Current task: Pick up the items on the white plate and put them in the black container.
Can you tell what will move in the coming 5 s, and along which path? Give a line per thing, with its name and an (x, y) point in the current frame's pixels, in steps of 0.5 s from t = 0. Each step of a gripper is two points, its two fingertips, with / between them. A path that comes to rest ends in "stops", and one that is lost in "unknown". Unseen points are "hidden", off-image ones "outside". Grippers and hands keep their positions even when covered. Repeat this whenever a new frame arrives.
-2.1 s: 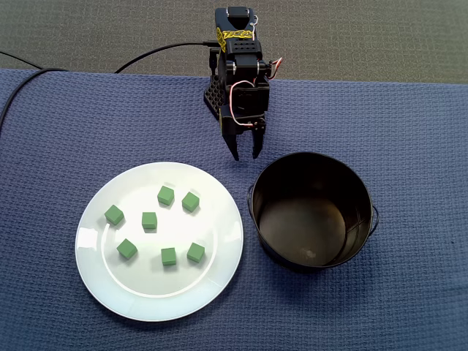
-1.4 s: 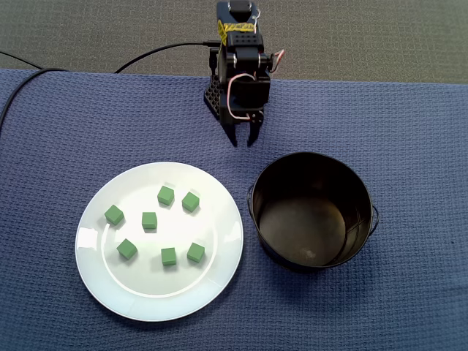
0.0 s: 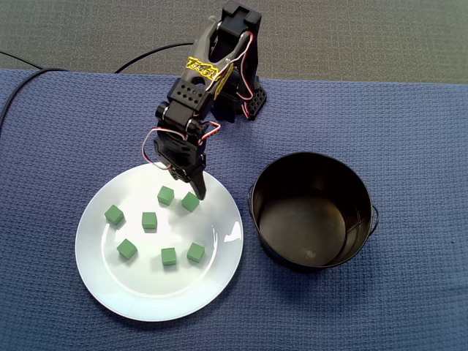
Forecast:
green cube: (190, 202) (190, 202) (190, 202) (182, 197) (242, 182) (301, 167) (304, 209) (318, 228) stops
gripper: (176, 179)/(188, 194) (174, 188)/(192, 208) (176, 193)/(192, 210) (178, 195)/(179, 196) (216, 175)/(218, 177) (298, 145)/(300, 145) (299, 209)/(301, 211) (296, 200)/(322, 215) (190, 157)/(223, 195) (126, 167)/(161, 199) (133, 183)/(164, 210)

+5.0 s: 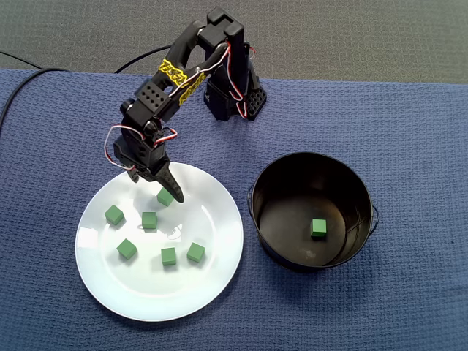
green cube: (165, 196) (165, 196) (163, 192) (184, 172) (277, 150) (304, 171) (315, 204) (321, 223) stops
gripper: (133, 183)/(164, 210) (145, 191)/(166, 209) (151, 193)/(157, 199) (162, 170)/(163, 172) (248, 149)/(251, 149) (323, 211)/(326, 212) (306, 220)/(323, 227) (257, 189)/(298, 197) (162, 227)/(194, 248) (169, 241)/(196, 263) (175, 249)/(201, 268)

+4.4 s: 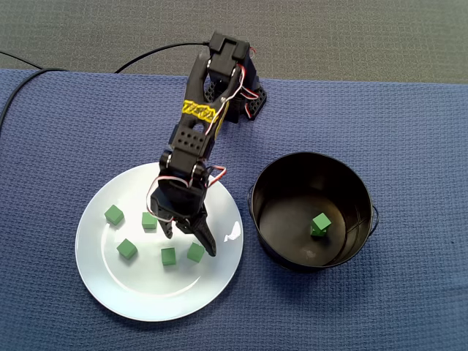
green cube: (196, 252) (195, 252) (193, 252) (198, 234) (213, 191) (317, 186) (316, 207) (316, 198) stops
gripper: (169, 240)/(196, 261) (172, 247)/(199, 267) (182, 253)/(194, 262) (197, 249)/(198, 250) (192, 196)/(193, 197) (333, 181)/(336, 180) (309, 216)/(312, 216) (300, 213)/(331, 220) (219, 167)/(255, 173) (150, 199)/(186, 206) (134, 219)/(169, 231)

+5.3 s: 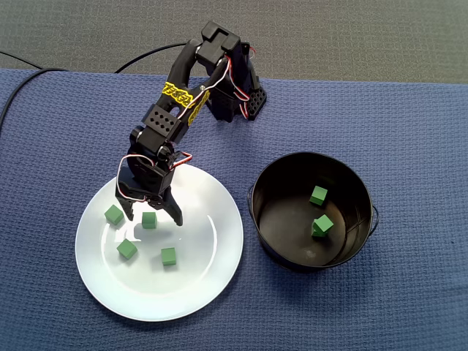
green cube: (149, 220) (149, 220) (149, 220) (146, 211) (142, 199) (208, 167) (262, 195) (306, 218) stops
gripper: (129, 223)/(162, 236) (134, 223)/(164, 234) (135, 226)/(153, 233) (136, 225)/(139, 226) (132, 204)/(133, 206) (273, 155)/(274, 155) (304, 206)/(306, 208) (288, 193)/(314, 213) (180, 212)/(218, 222) (157, 241)/(195, 253) (147, 250)/(184, 263)

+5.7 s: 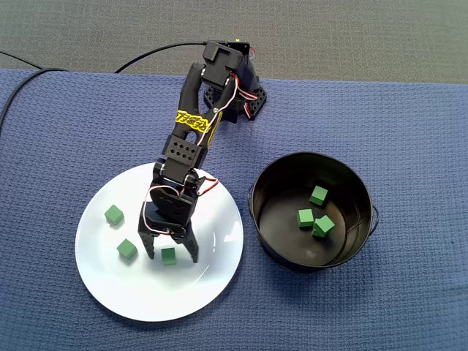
green cube: (169, 256) (166, 256) (166, 248) (169, 200) (287, 182) (307, 223) (308, 237) stops
gripper: (150, 262)/(179, 272) (153, 264)/(160, 266) (156, 259)/(158, 260) (154, 208)/(156, 209) (303, 183)/(304, 183) (300, 215)/(304, 225) (240, 166)/(276, 185) (129, 157)/(154, 188) (99, 191)/(123, 221) (100, 203)/(121, 228) (94, 208)/(106, 222)

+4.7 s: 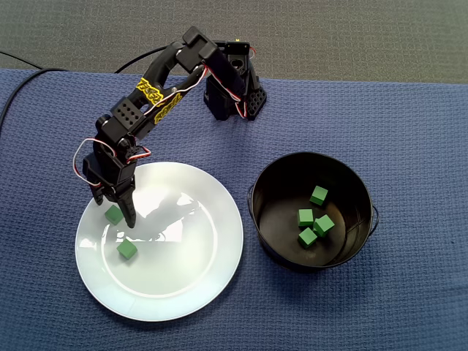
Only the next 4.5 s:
green cube: (114, 215) (109, 210) (112, 199) (215, 185) (344, 170) (329, 197) (324, 212) stops
gripper: (96, 206)/(113, 227) (95, 209)/(102, 216) (107, 204)/(108, 206) (130, 164)/(129, 166) (334, 176)/(336, 176) (321, 200)/(328, 203) (269, 172)/(319, 178) (114, 175)/(143, 204) (106, 212)/(117, 244) (105, 236)/(123, 265)

